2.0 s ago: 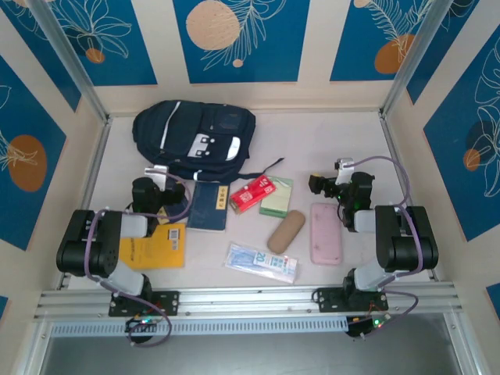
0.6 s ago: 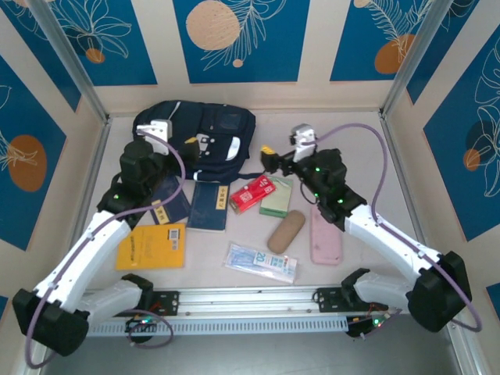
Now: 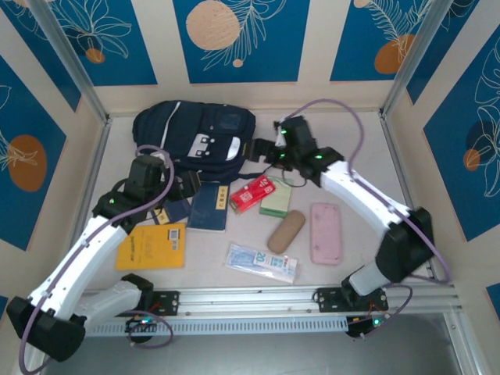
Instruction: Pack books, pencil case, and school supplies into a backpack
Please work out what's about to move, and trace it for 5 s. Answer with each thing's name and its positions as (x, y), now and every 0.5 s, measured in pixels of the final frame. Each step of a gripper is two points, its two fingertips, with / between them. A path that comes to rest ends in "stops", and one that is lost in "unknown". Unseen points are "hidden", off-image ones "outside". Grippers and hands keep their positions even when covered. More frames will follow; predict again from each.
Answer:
navy backpack: (195, 141) (195, 141) (194, 140) (210, 137) (252, 134) (257, 148) stops
robot's left gripper: (166, 186)/(194, 179) (158, 191)/(185, 179) (156, 191)/(182, 179) (151, 191)/(178, 177) (149, 191)/(176, 178) (149, 192)/(176, 179) (154, 192)/(181, 181) stops
robot's right gripper: (253, 142)/(277, 150) (233, 151)/(248, 166) (237, 156)/(237, 156) (239, 125)/(239, 126) (293, 108)/(297, 111) (308, 102)/(328, 110) (318, 138)/(342, 138) (281, 172)/(296, 173) (237, 141)/(248, 143) (226, 149)/(233, 151) (242, 147)/(242, 147)

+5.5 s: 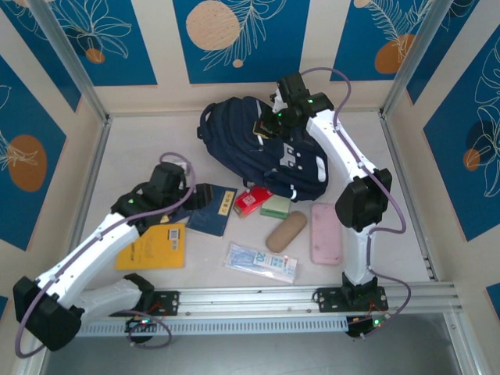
navy backpack: (264, 148) (261, 151) (260, 152) (259, 153) (259, 153) (260, 154) (260, 154) (261, 155) (262, 156) (262, 157) (264, 162)
robot's left gripper: (186, 193)/(209, 192) (230, 193)/(248, 201) (239, 184)/(253, 190) (244, 187)/(247, 188) (241, 190)/(241, 190) (238, 191)/(242, 193) (241, 189)/(249, 195) (241, 189)/(246, 192) (243, 190)/(243, 190) (229, 188)/(229, 188) (215, 173)/(215, 173)
robot's right gripper: (260, 126)/(260, 126) (253, 123)/(253, 123) (251, 122)/(251, 122) (251, 124)/(251, 124) (253, 124)/(253, 124) (252, 124)/(252, 125) (251, 125)/(251, 125) (250, 124)/(250, 124) (251, 125)/(251, 125) (253, 128)/(253, 128) (251, 124)/(262, 127)

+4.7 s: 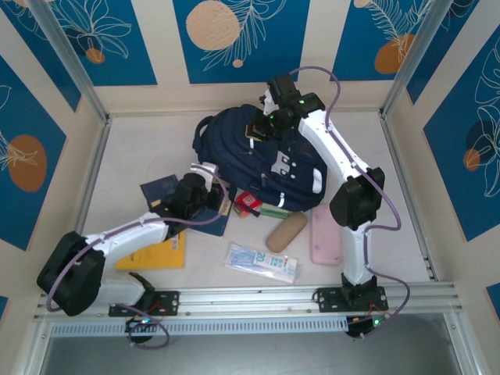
navy backpack: (262, 157) (265, 165) (267, 172) (266, 172) (266, 172) (266, 171) (266, 168) (269, 162) stops
robot's left gripper: (219, 183)/(219, 183) (221, 179)/(221, 179) (223, 187)/(224, 187) (212, 191)/(217, 191) (208, 192)/(213, 193) (207, 192)/(213, 193) (206, 192)/(214, 193) (216, 194)/(228, 196) (226, 197)/(237, 199) (233, 195)/(237, 196) (232, 194)/(232, 194)
robot's right gripper: (254, 129)/(254, 129) (263, 116)/(281, 121) (292, 135)/(309, 139) (278, 193)/(290, 204) (269, 191)/(275, 205) (275, 198)/(281, 213) (280, 202)/(280, 202) (291, 185)/(291, 185) (294, 181)/(294, 181) stops

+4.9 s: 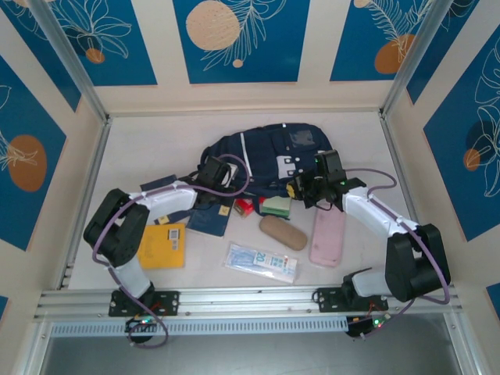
navy backpack: (270, 161) (278, 160) (284, 164) (286, 168) (287, 170) (287, 168) (285, 165) (284, 163) stops
robot's left gripper: (233, 194)/(233, 194) (223, 188)/(223, 188) (231, 190)/(231, 190) (243, 200)/(243, 200) (246, 197)/(246, 197) (247, 196)/(247, 196) (243, 194)/(243, 194) (240, 200)/(251, 204) (245, 195)/(257, 200) (249, 196)/(249, 196) (244, 194)/(244, 194)
robot's right gripper: (294, 183)/(294, 183) (310, 182)/(310, 182) (322, 160)/(328, 175) (300, 167)/(307, 180) (265, 184)/(272, 203) (269, 187)/(272, 197) (280, 172)/(280, 173) (281, 172)/(281, 172) (277, 172)/(277, 172) (274, 172)/(274, 172) (280, 174)/(280, 174)

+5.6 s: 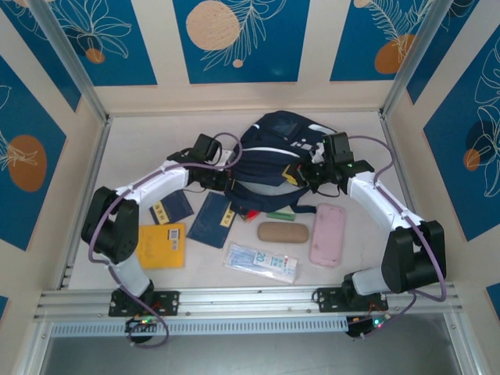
navy backpack: (281, 160) (260, 152) (253, 157) (249, 165) (247, 168) (247, 168) (246, 168) (248, 165) (250, 159) (255, 152) (258, 152)
robot's left gripper: (232, 184)/(232, 184) (227, 160)/(227, 160) (243, 209)/(243, 209) (245, 210)/(245, 210) (244, 210)/(244, 210) (244, 210)/(244, 210) (242, 210)/(242, 210) (242, 203)/(242, 203) (222, 190)/(222, 190) (216, 178)/(216, 178) (201, 167)/(210, 163)
robot's right gripper: (290, 169)/(290, 170) (287, 140)/(287, 141) (293, 156)/(300, 165) (264, 177)/(271, 190) (263, 183)/(268, 194) (258, 187)/(263, 198) (256, 197)/(256, 197) (268, 185)/(268, 185) (280, 175)/(281, 175) (285, 165)/(285, 165) (286, 163)/(286, 164)

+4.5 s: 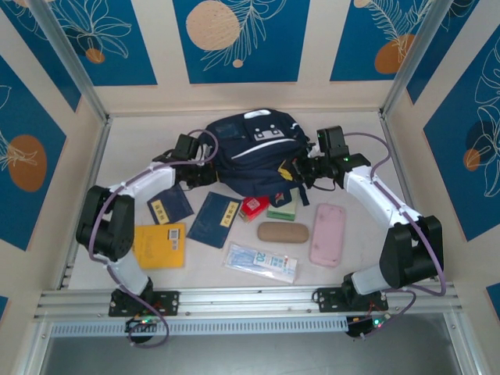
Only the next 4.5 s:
navy backpack: (255, 152) (258, 152) (243, 150) (232, 149) stops
robot's left gripper: (216, 178)/(216, 178) (200, 166)/(210, 163) (175, 169)/(188, 166) (168, 187)/(183, 183) (188, 186)/(204, 186) (234, 162)/(252, 175) (247, 170)/(259, 180) (253, 177)/(253, 177) (255, 173)/(255, 173) (255, 163)/(255, 163)
robot's right gripper: (285, 165)/(285, 165) (286, 163)/(286, 164) (255, 155)/(255, 155) (252, 162)/(254, 163) (266, 154)/(279, 157) (308, 158)/(324, 168) (311, 169)/(325, 179) (311, 169)/(320, 176) (289, 173)/(298, 181) (267, 164)/(277, 171)

